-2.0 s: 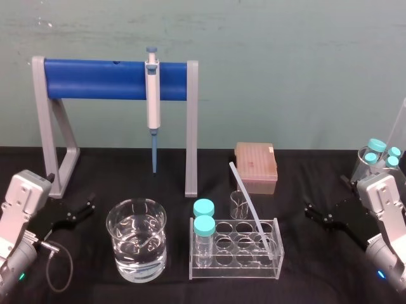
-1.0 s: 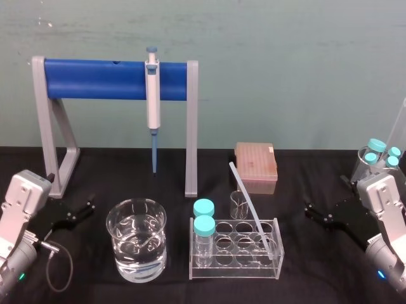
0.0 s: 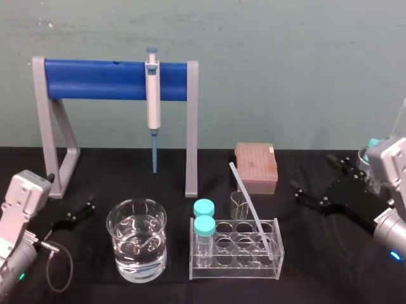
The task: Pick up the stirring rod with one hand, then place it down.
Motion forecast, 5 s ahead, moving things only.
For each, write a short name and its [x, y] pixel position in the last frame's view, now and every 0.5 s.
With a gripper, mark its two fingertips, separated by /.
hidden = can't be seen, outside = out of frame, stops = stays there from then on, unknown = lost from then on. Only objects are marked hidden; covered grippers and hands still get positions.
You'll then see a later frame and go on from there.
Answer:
translucent white stirring rod: [252, 212] [252, 212] [252, 212] [252, 212] [252, 212] [252, 211] [252, 211] [253, 210] [253, 208] [261, 192] [273, 161]
right gripper: [292, 184]/[329, 157] [273, 186]/[302, 160] [263, 185]/[283, 162] [245, 189]/[265, 168] [231, 193]/[248, 173] [231, 191]/[241, 173] [233, 189]/[241, 175] [236, 186]/[241, 178] [238, 183]/[242, 178] [245, 167]/[249, 162] [259, 136]/[263, 131]

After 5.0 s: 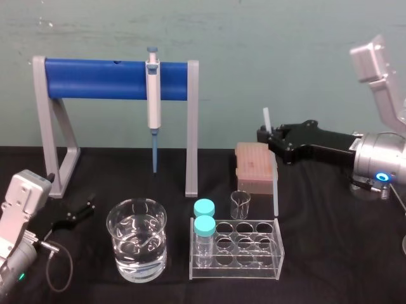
translucent white stirring rod: [273, 161] [280, 146] [281, 145] [280, 146] [280, 146] [280, 146] [280, 146] [280, 146] [280, 146] [276, 155] [269, 175]
right gripper: [259, 136]/[263, 131] [270, 119]/[274, 113] [271, 118]/[275, 113] [270, 119]/[274, 113] [270, 119]/[274, 113] [270, 119]/[274, 113] [270, 119]/[274, 113] [270, 119]/[274, 113] [270, 119]/[274, 113] [266, 128]/[270, 122] [261, 148]/[265, 143]

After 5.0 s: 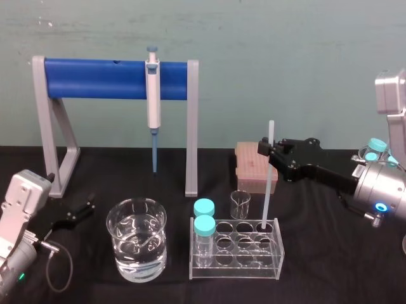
translucent white stirring rod: [269, 175] [272, 176] [271, 177] [268, 184] [266, 193] [265, 199] [263, 203] [262, 208] [259, 209] stops
right gripper: [261, 148]/[265, 143] [264, 151]/[268, 146] [263, 152]/[266, 147] [259, 160]/[263, 155] [258, 169]/[262, 164] [257, 175]/[263, 169] [255, 179]/[265, 169] [252, 183]/[267, 170] [253, 185]/[273, 167] [262, 186]/[289, 168] [283, 188]/[319, 176]

